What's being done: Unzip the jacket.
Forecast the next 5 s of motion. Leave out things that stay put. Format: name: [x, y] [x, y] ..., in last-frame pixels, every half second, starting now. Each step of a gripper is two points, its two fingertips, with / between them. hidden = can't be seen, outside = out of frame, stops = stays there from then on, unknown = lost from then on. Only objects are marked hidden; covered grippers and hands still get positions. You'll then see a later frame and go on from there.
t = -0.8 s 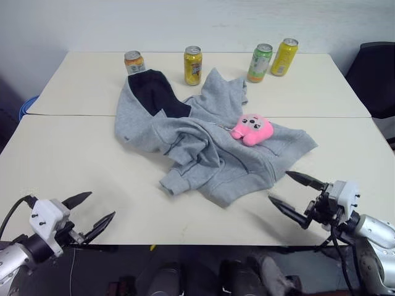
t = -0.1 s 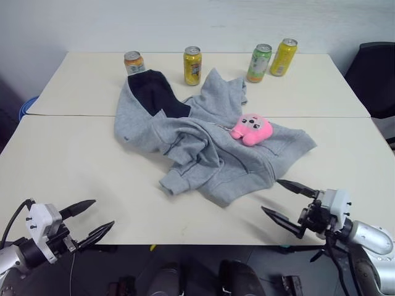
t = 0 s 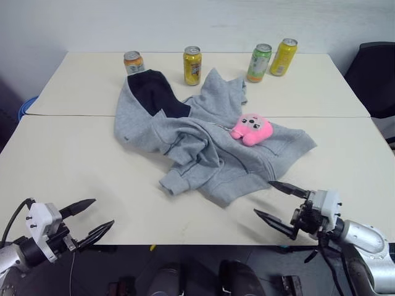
gray hooded jacket: [207, 139] [207, 139] [208, 153] [209, 168] [205, 186] [201, 197] [203, 197] [204, 197] [203, 197] [203, 196] [203, 190]
pink plush zipper charm: [252, 129] [252, 129] [249, 140] [246, 150] [244, 167] [241, 175] [244, 176] [245, 174] [244, 168] [241, 152] [241, 148]
left gripper: [96, 199]/[115, 220] [143, 125]/[160, 144] [144, 164]/[154, 178] [146, 204]/[147, 212] [124, 217]/[129, 233] [99, 207]/[107, 231] [156, 180]/[162, 210] [168, 173]/[178, 198] [162, 168]/[174, 186] [155, 160]/[167, 174] [161, 160]/[172, 179]
right gripper: [267, 181]/[253, 209] [231, 173]/[217, 195] [260, 184]/[253, 199] [288, 194]/[288, 202] [331, 182]/[323, 194] [370, 165]/[352, 183] [279, 160]/[269, 175] [294, 140]/[277, 152] [281, 131]/[270, 141] [265, 118]/[261, 124] [259, 125]/[253, 136]

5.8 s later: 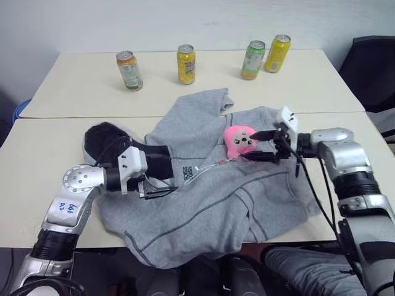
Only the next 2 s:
pink plush zipper charm: [240, 142] [235, 134] [289, 128] [378, 110] hidden
left gripper: [171, 160]/[179, 187] [179, 165]/[185, 192] [178, 165]/[187, 190] [172, 171]/[180, 193] [156, 180]/[165, 203]
right gripper: [249, 137]/[241, 155] [243, 128]/[238, 138] [295, 126]/[294, 129] [374, 109]/[373, 112] outside

